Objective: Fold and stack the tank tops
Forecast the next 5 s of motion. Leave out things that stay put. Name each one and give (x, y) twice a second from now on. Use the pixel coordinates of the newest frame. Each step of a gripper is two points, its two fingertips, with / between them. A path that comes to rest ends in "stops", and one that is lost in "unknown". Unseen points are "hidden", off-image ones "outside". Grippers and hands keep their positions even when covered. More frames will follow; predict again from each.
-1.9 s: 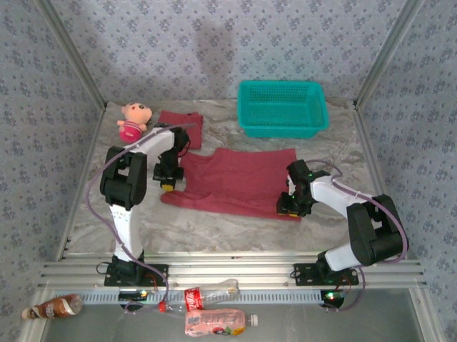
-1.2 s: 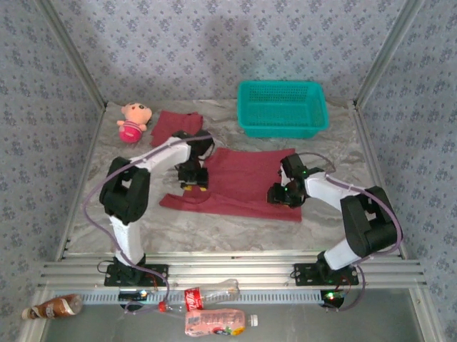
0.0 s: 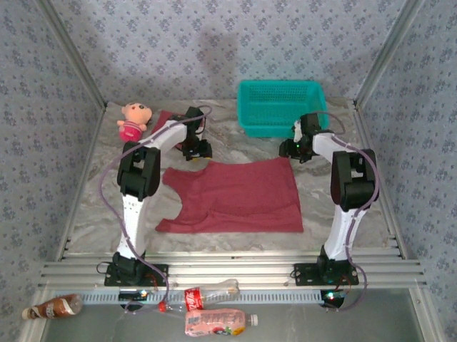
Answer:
robot's left gripper: (198, 160)/(208, 159) (207, 163)/(213, 162) (207, 165)/(216, 163) (211, 164)/(218, 163) (215, 165)/(215, 165) (211, 158)/(211, 158) (210, 177)/(210, 177) (208, 191)/(208, 191) (211, 191)/(211, 191) (201, 194)/(211, 194) (170, 166)/(181, 164)
robot's right gripper: (282, 153)/(293, 155) (278, 155)/(282, 156) (280, 158)/(283, 158) (281, 157)/(283, 157) (280, 153)/(282, 153) (283, 147)/(283, 147) (286, 168)/(286, 168) (288, 181)/(289, 181) (293, 180)/(294, 181) (295, 186)/(304, 189) (269, 176)/(281, 178)

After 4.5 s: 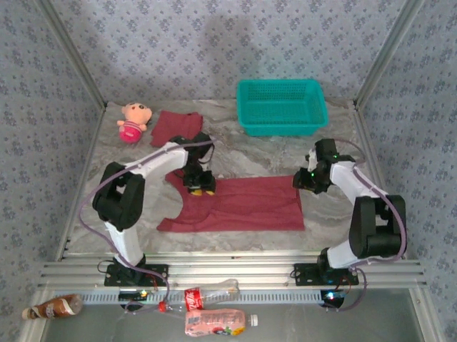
dark red tank top: (235, 204) (235, 204) (235, 204) (236, 204) (239, 205) (239, 206) (237, 208) (238, 209) (244, 202) (248, 198) (248, 199)
robot's left gripper: (201, 194)/(210, 193) (170, 166)/(181, 164) (172, 168)/(176, 168) (172, 169)/(172, 169) (169, 185)/(169, 185) (170, 196)/(170, 196) (161, 194)/(172, 195) (186, 190)/(194, 189) (210, 174)/(214, 174) (222, 149)/(227, 151) (224, 145)/(233, 147)
robot's right gripper: (295, 186)/(304, 188) (269, 176)/(281, 178) (271, 183)/(282, 185) (273, 184)/(283, 187) (278, 186)/(288, 189) (279, 187)/(289, 190) (274, 183)/(284, 186) (263, 186)/(273, 188) (274, 198)/(284, 201) (261, 200)/(272, 203) (275, 206)/(286, 211)

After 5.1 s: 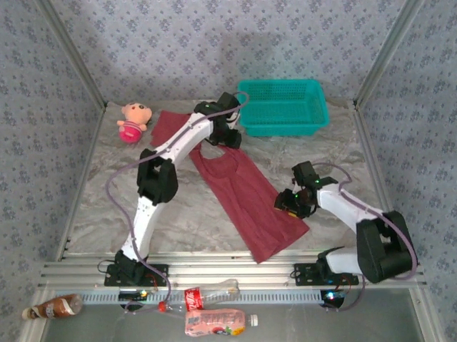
dark red tank top: (248, 199) (248, 199) (249, 199) (250, 197) (253, 195) (254, 192) (254, 192) (255, 194) (255, 194) (252, 191) (248, 186)
robot's left gripper: (225, 145)/(235, 147) (232, 212)/(245, 214) (208, 196)/(220, 195) (214, 179)/(225, 180) (219, 168)/(230, 170) (221, 174)/(232, 176) (223, 186)/(236, 186) (241, 235)/(254, 233) (245, 243)/(254, 241) (256, 246)/(256, 246) (253, 232)/(253, 232)
robot's right gripper: (277, 207)/(289, 212) (294, 216)/(309, 223) (290, 219)/(304, 223) (289, 219)/(304, 223) (288, 217)/(303, 221) (292, 217)/(307, 222) (292, 218)/(307, 223) (295, 221)/(305, 223) (296, 222)/(302, 223) (289, 224)/(290, 225) (285, 215)/(286, 215)

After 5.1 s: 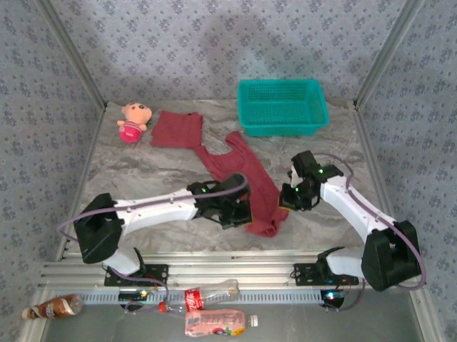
dark red tank top: (247, 185) (238, 176) (238, 175) (237, 175) (237, 175) (236, 175) (236, 175) stops
robot's left gripper: (249, 222)/(249, 222) (218, 189)/(218, 189) (210, 184)/(215, 180) (213, 192)/(224, 190) (211, 181)/(219, 180) (213, 175)/(216, 174) (203, 177)/(213, 176) (211, 178)/(211, 178) (222, 157)/(222, 157) (210, 170)/(219, 169) (218, 197)/(234, 194)
robot's right gripper: (281, 206)/(282, 207) (259, 167)/(261, 168) (253, 161)/(259, 164) (259, 170)/(266, 172) (248, 171)/(254, 173) (244, 161)/(250, 163) (254, 161)/(264, 162) (262, 178)/(272, 179) (267, 189)/(276, 189) (270, 190)/(280, 191) (267, 188)/(277, 188)

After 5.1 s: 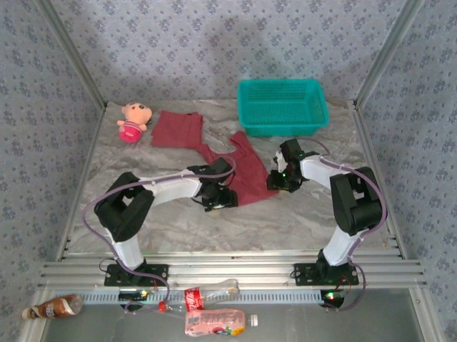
dark red tank top: (240, 174) (241, 176) (243, 183) (237, 171) (236, 171) (245, 190) (242, 184) (236, 173) (231, 161) (227, 156) (225, 155)
robot's left gripper: (218, 208)/(233, 205) (227, 203)/(229, 202) (234, 218)/(234, 218) (218, 176)/(218, 176) (215, 165)/(215, 165) (226, 214)/(226, 214) (227, 203)/(227, 203) (222, 175)/(222, 175) (217, 161)/(218, 161) (210, 155)/(211, 154) (205, 148)/(211, 144)
robot's right gripper: (269, 188)/(277, 188) (268, 191)/(270, 191) (276, 208)/(277, 208) (259, 167)/(260, 168) (254, 153)/(256, 154) (272, 197)/(274, 198) (271, 195)/(273, 196) (259, 167)/(262, 169) (250, 145)/(253, 147) (247, 142)/(254, 144) (241, 160)/(251, 155)

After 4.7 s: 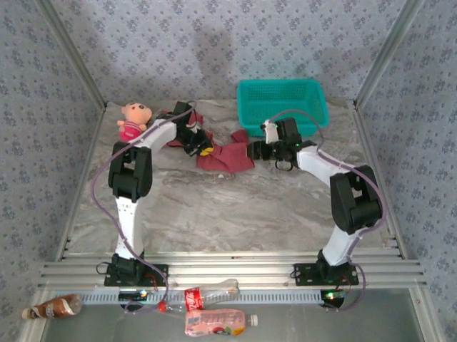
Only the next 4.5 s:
dark red tank top: (226, 155) (225, 155) (225, 156) (231, 174) (235, 188) (235, 188) (234, 187) (234, 183) (234, 187) (233, 195)
robot's left gripper: (210, 152)/(212, 151) (200, 149)/(208, 144) (203, 169)/(213, 165) (211, 188)/(216, 186) (204, 187)/(215, 186) (209, 178)/(217, 182) (220, 176)/(223, 178) (218, 176)/(218, 176) (212, 187)/(212, 187) (213, 178)/(213, 178)
robot's right gripper: (247, 151)/(257, 151) (240, 157)/(250, 153) (240, 165)/(248, 162) (247, 187)/(253, 185) (256, 184)/(266, 181) (249, 184)/(258, 180) (249, 179)/(250, 179) (253, 177)/(254, 177) (255, 192)/(256, 192) (253, 180)/(253, 180)

